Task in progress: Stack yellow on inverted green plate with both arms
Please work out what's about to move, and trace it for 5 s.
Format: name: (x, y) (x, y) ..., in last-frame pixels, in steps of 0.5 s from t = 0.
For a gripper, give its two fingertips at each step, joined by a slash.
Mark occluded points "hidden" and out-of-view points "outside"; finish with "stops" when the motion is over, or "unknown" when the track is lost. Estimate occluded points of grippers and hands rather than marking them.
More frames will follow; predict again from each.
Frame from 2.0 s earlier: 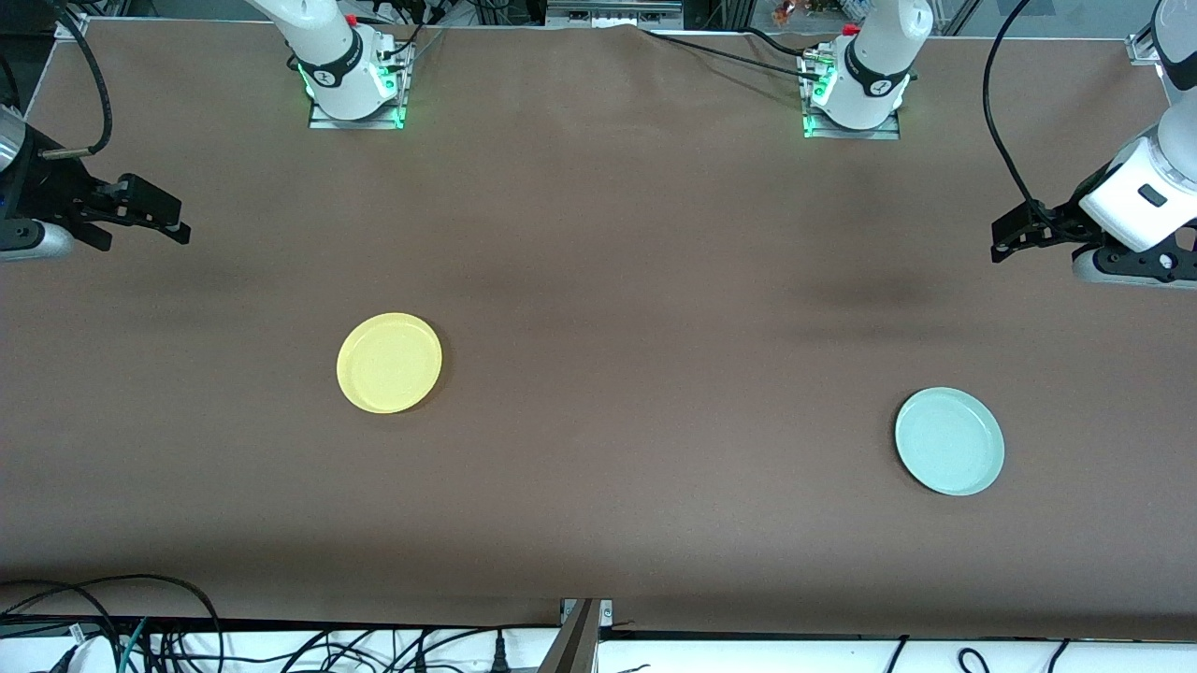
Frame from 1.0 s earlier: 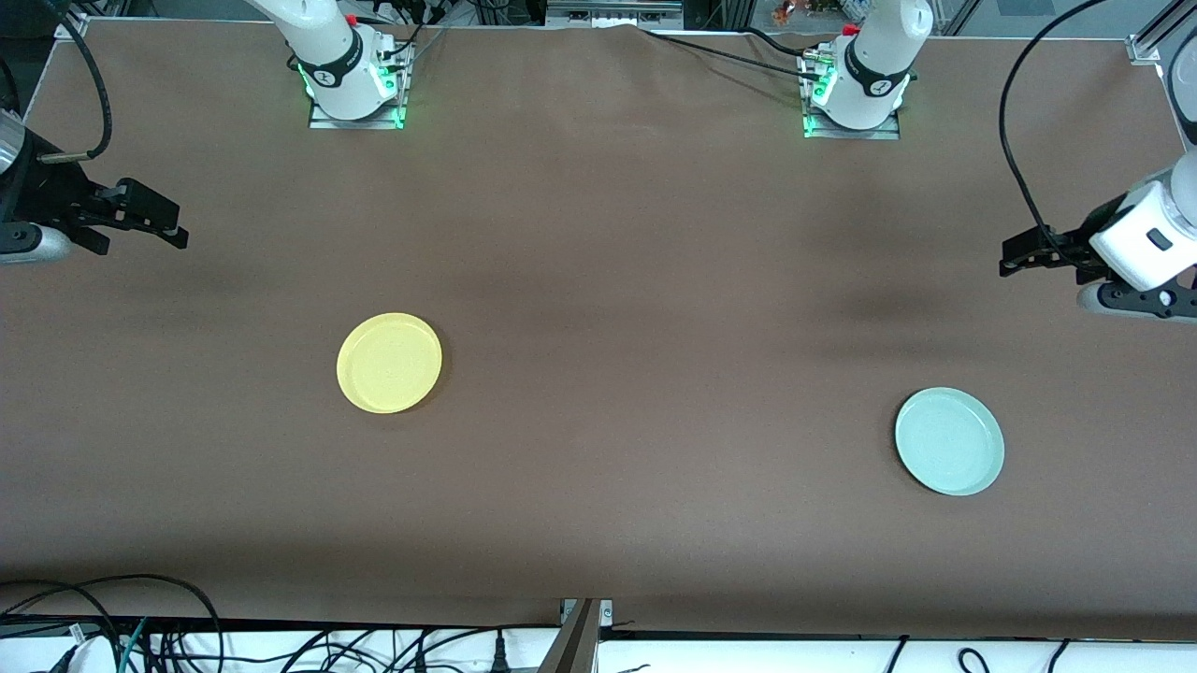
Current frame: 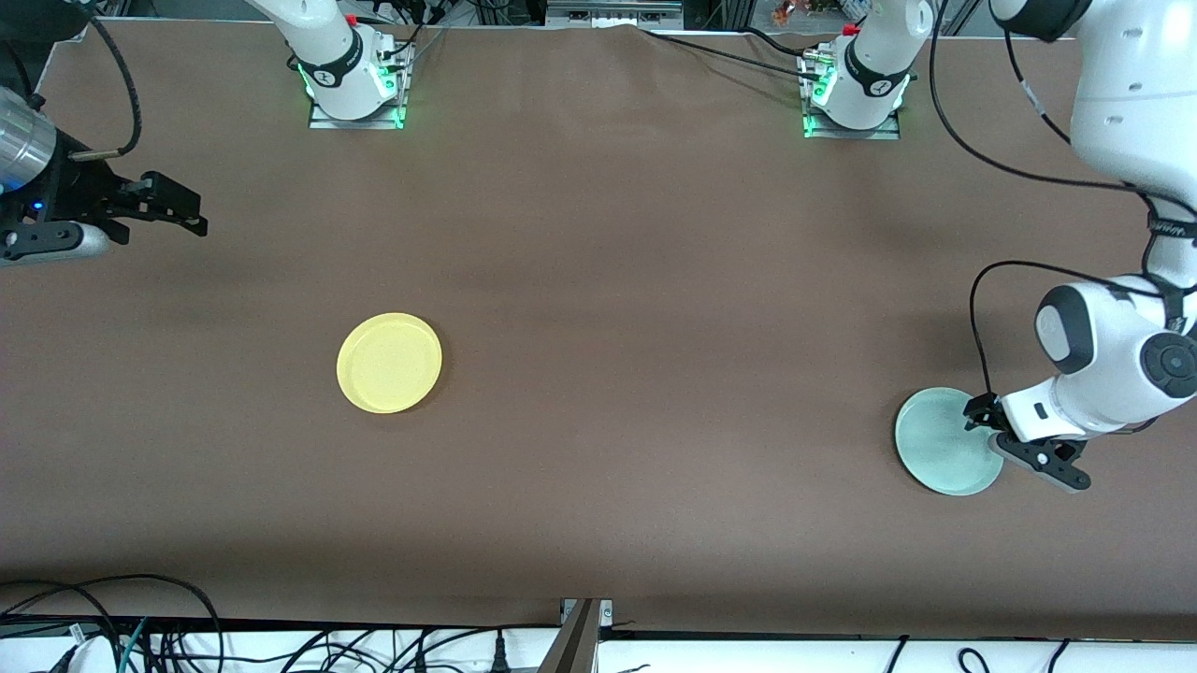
green plate: (950, 441) (953, 439) (956, 436) (945, 438) (926, 441) (829, 387) (734, 331) (707, 312) (671, 320) stops
robot's left gripper: (971, 428)/(1023, 457) (983, 449)/(1027, 479) (992, 463)/(1005, 472) (994, 473)/(998, 476) (980, 476)/(985, 480) (879, 417)/(883, 420) (745, 326)/(748, 326) (709, 296)/(717, 292) (597, 290)/(640, 289) (642, 343)/(697, 333) (834, 353)/(906, 350)
robot's right gripper: (131, 236)/(202, 229) (147, 213)/(220, 202) (159, 214)/(229, 203) (162, 215)/(232, 205) (168, 228)/(237, 218) (183, 256)/(250, 246) (171, 246)/(240, 237) (170, 245)/(238, 236) (164, 245)/(232, 237) (201, 281)/(263, 274) (271, 351)/(323, 344)

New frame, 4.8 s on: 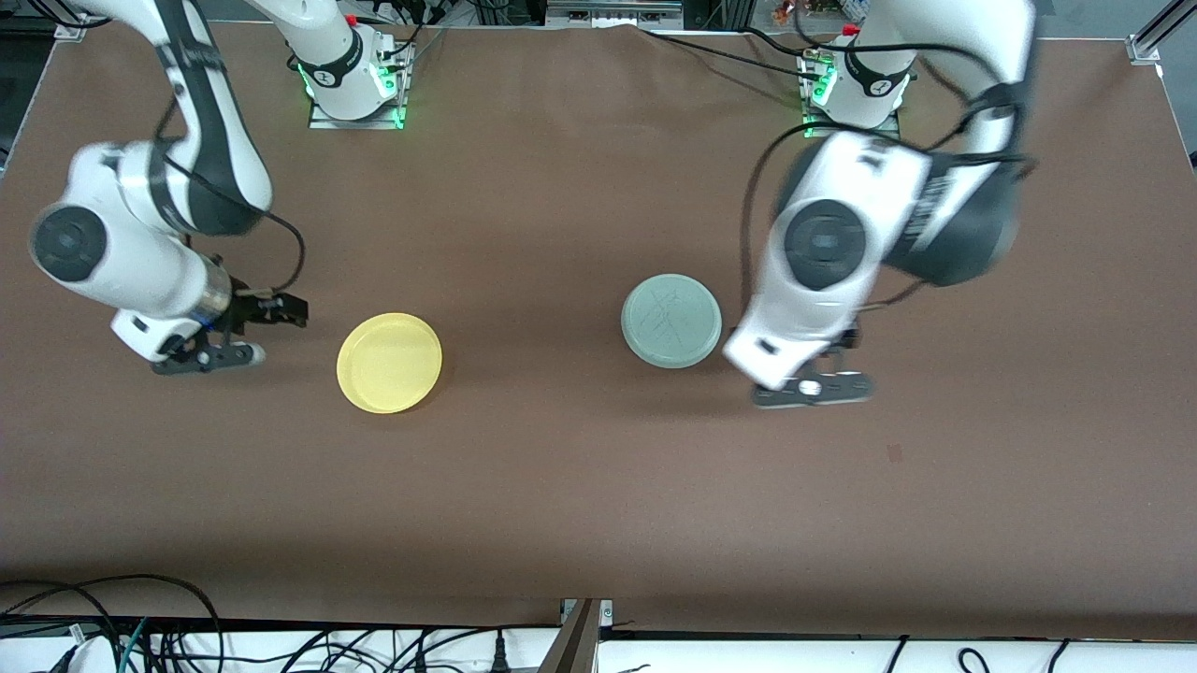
yellow plate: (389, 363) (389, 363) (389, 363) (387, 360) (411, 344) (520, 311) (630, 281) (667, 283) (673, 306) stops
robot's left gripper: (756, 355)/(823, 349) (899, 333)/(975, 335) (1005, 279)/(1084, 286) (998, 262)/(1076, 269) stops
robot's right gripper: (244, 328)/(300, 322) (288, 364)/(337, 357) (305, 374)/(346, 368) (329, 366)/(343, 364) (346, 345)/(347, 345) (457, 312)/(458, 313) (603, 259)/(604, 259) (615, 280)/(617, 280) (626, 295)/(627, 295) (612, 301)/(635, 305) (546, 307)/(597, 317)

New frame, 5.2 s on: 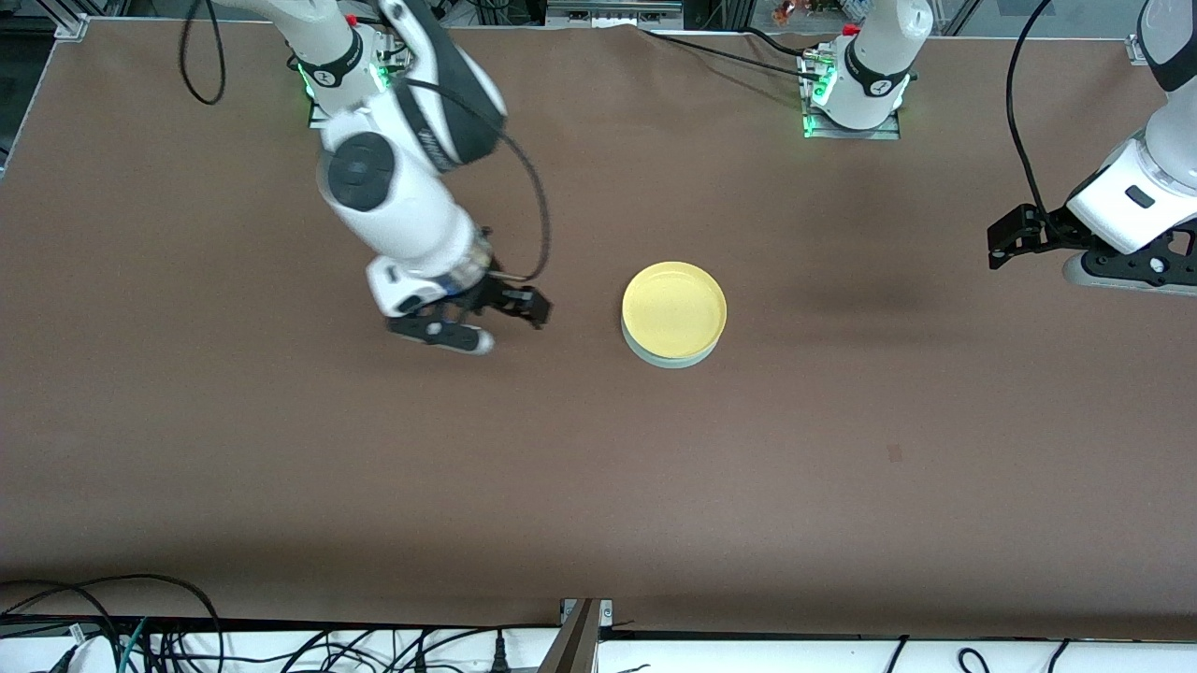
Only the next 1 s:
robot's right gripper: (479, 310)/(534, 322) (299, 254)/(360, 264) (153, 189)/(220, 193)

